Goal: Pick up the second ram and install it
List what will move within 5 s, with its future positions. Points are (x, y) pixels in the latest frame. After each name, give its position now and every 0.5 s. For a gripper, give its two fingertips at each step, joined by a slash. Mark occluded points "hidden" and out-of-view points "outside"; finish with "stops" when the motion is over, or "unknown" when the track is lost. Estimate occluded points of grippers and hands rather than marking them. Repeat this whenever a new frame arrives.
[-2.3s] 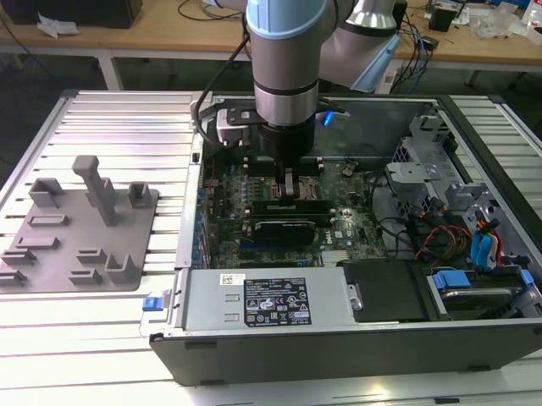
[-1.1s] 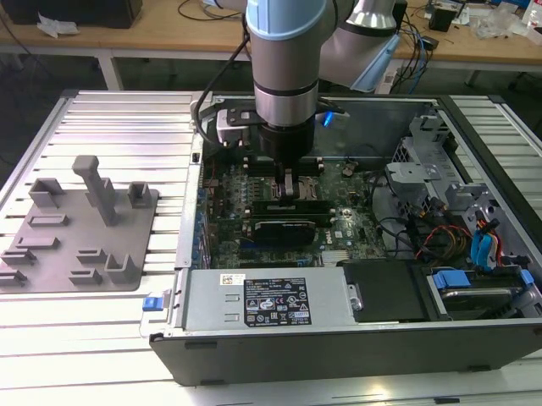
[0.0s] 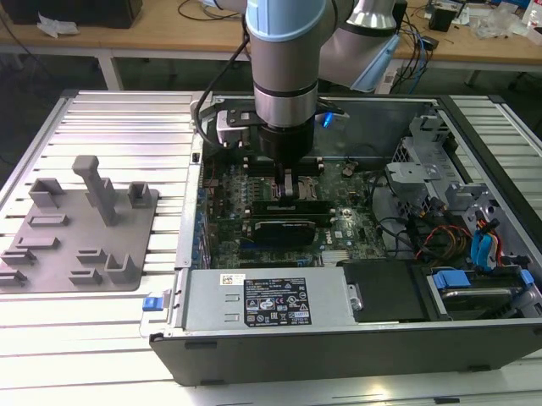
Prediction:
gripper: (280, 216)/(280, 216) (280, 217)/(280, 217) (280, 217)/(280, 217) (279, 218)/(279, 218) (279, 219)/(279, 219) (279, 220)/(279, 220) (279, 215)/(280, 218) (279, 207)/(279, 211) (271, 208)/(272, 211) (288, 207)/(288, 211) (289, 209)/(289, 209)

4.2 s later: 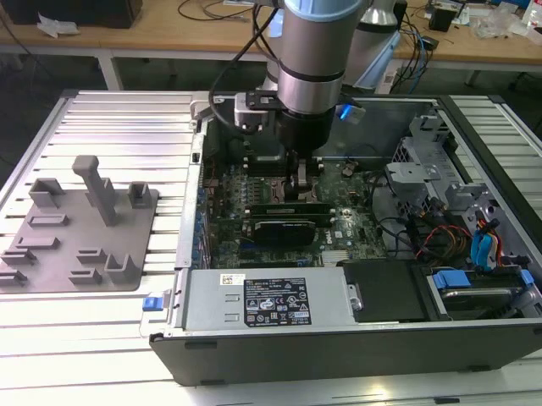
gripper: (280, 208)/(280, 211) (289, 208)/(289, 210) (290, 209)/(290, 209) (291, 209)/(291, 209) (292, 209)/(292, 209) (295, 209)/(295, 209) (305, 209)/(305, 209) (319, 208)/(319, 208) (322, 209)/(322, 209) (322, 212)/(322, 212) (321, 213)/(321, 213)

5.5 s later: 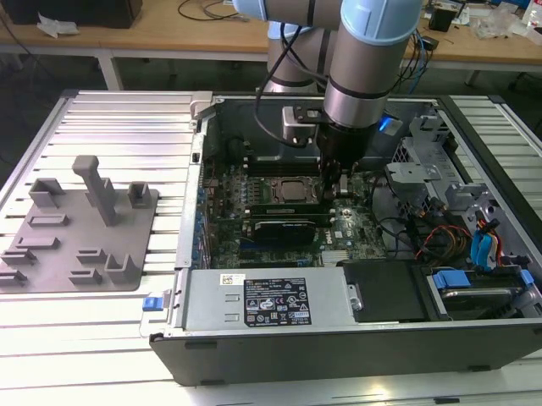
gripper: (321, 215)/(321, 215) (321, 216)/(321, 216) (320, 216)/(320, 216) (320, 216)/(320, 216) (321, 213)/(321, 213) (304, 213)/(304, 213) (284, 213)/(284, 213) (272, 214)/(272, 214) stops

